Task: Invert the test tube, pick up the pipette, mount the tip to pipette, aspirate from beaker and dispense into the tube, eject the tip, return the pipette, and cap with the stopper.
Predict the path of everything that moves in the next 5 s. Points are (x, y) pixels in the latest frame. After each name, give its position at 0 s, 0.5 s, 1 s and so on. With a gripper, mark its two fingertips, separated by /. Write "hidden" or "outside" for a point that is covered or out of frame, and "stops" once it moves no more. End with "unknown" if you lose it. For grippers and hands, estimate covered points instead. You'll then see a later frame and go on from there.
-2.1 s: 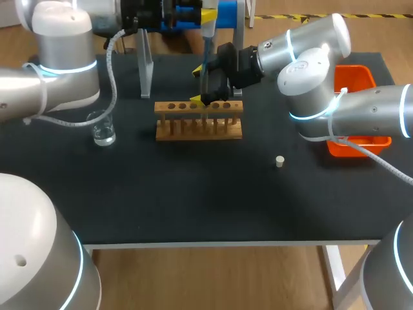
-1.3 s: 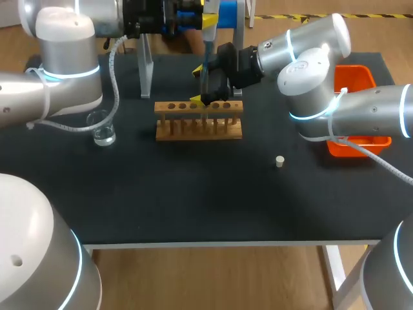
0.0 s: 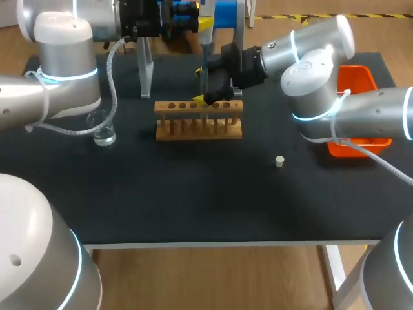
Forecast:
robot's right gripper: (192, 100)/(194, 76) (192, 100)/(194, 76) (192, 100)/(194, 76) (192, 100)/(194, 76) (192, 100)/(194, 76) (192, 100)/(194, 76) (192, 100)/(194, 76) (196, 99)/(198, 76) (210, 90)/(213, 67) (233, 64)/(235, 41) (251, 33)/(252, 9)

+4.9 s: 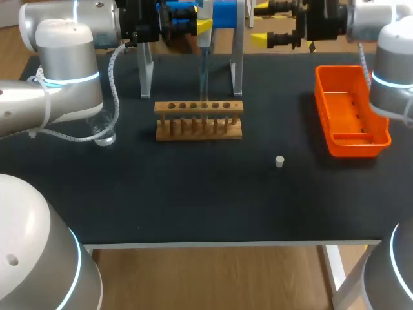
robot's right gripper: (249, 37)/(250, 13) (248, 17)/outside outside outside outside outside outside outside outside outside outside

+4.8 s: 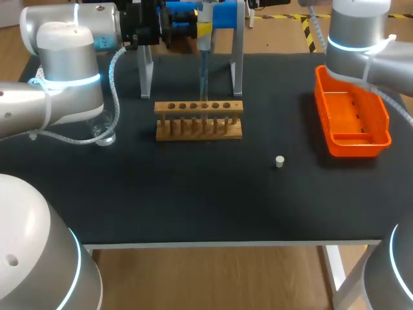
robot's right gripper: outside outside (248, 16)/outside (248, 57)/(244, 33) (233, 78)/(230, 56) (216, 86)/(214, 65) (204, 93)/(202, 71) (198, 98)/(198, 76) (193, 100)/(194, 77) (189, 103)/(191, 79) (188, 101)/(190, 77)

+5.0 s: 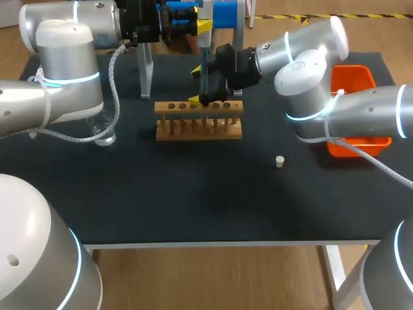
white and blue pipette with tip: (205, 36) (205, 36) (205, 36) (205, 36) (205, 34) (206, 30) (207, 26) (207, 21) (207, 16) (206, 11) (205, 6)
robot's left gripper: (211, 15)/(212, 21) (211, 15)/(212, 21) (211, 15)/(212, 21) (211, 15)/(212, 21) (211, 14)/(213, 20) (213, 8)/(215, 14) (215, 4)/(216, 11) outside/(217, 5) outside outside outside

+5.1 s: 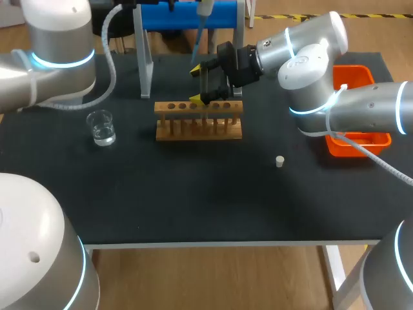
white and blue pipette with tip: (205, 5) (201, 40) (196, 76) (205, 82) stops
robot's left gripper: outside (190, 28)/(192, 36) (197, 62)/(199, 70) (213, 61)/(214, 68) stops
robot's right gripper: (189, 100)/(189, 77) (189, 100)/(189, 77) (189, 100)/(189, 77) (189, 100)/(189, 77) (189, 100)/(189, 77) (192, 99)/(192, 76) (208, 96)/(208, 73) (227, 88)/(226, 64) (243, 90)/(238, 66) (237, 98)/(231, 73) (224, 98)/(218, 73)

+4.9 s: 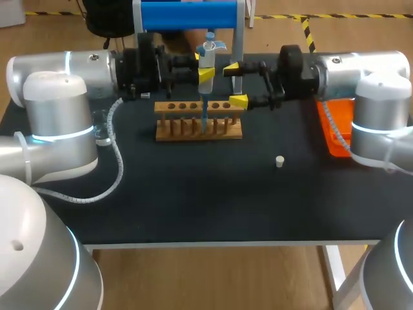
white and blue pipette with tip: (206, 82) (206, 82) (206, 82) (206, 82) (206, 82) (207, 82) (207, 82) (208, 82) (225, 78) (249, 74) (269, 71)
robot's left gripper: (213, 61)/(215, 69) (213, 61)/(215, 69) (213, 61)/(215, 69) (213, 61)/(215, 69) (213, 61)/(215, 69) (213, 62)/(215, 69) (213, 61)/(215, 69) (213, 61)/(215, 70) (211, 52)/(217, 79) stops
robot's right gripper: (227, 99)/(221, 74) (211, 94)/(205, 69) (203, 91)/(199, 71) (198, 89)/(195, 73) (195, 87)/(194, 75) (194, 84)/(193, 76) (195, 83)/(194, 76) (194, 84)/(193, 77) (209, 81)/(208, 74) (247, 75)/(244, 68) (267, 70)/(264, 64)

